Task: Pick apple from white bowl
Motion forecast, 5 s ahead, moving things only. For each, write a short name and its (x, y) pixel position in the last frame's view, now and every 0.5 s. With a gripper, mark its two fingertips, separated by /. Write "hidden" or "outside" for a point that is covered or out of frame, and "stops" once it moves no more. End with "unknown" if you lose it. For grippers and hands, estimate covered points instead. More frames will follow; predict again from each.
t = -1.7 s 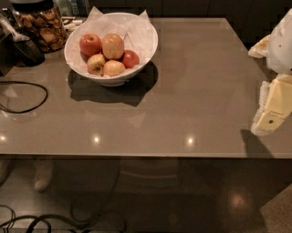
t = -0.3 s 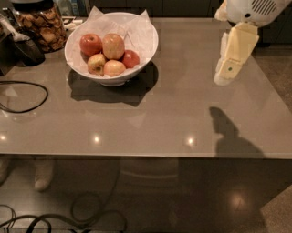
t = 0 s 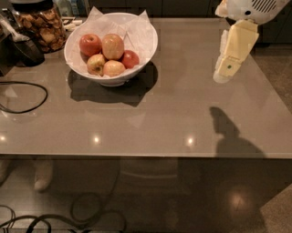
robot gripper with yellow fingers: (219, 80)/(217, 14) (191, 56)/(194, 3) (180, 48)/(184, 0) (169, 46)/(175, 0) (155, 43)/(160, 0) (144, 40)/(148, 0) (135, 43)/(139, 2) (125, 45)/(131, 3) (121, 46)/(128, 4) (118, 46)/(125, 4) (117, 46)/(124, 5)

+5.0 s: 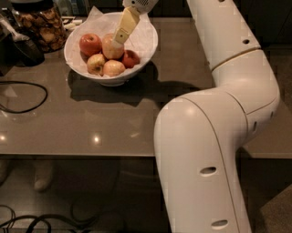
robot gripper with yellow fingers: (117, 46)/(124, 5) (116, 47)/(125, 7) (116, 48)/(125, 10) (116, 50)/(125, 12) (114, 53)/(123, 16) (112, 56)/(121, 20) (111, 58)/(120, 22) (111, 58)/(120, 24) (110, 59)/(119, 26) (110, 60)/(118, 29) (111, 56)/(115, 39)

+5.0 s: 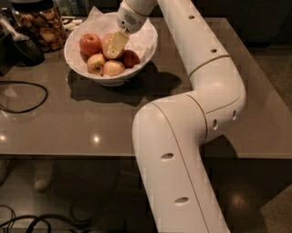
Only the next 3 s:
large yellow-red apple: (113, 46) (113, 46) (110, 42) (107, 36) (104, 30) (100, 30) (96, 30)
robot gripper with yellow fingers: (111, 56)/(115, 39) (111, 56)/(115, 39) (109, 53)/(113, 34) (106, 48)/(110, 28) (103, 43)/(107, 23) (99, 44)/(104, 23) (96, 45)/(100, 22)

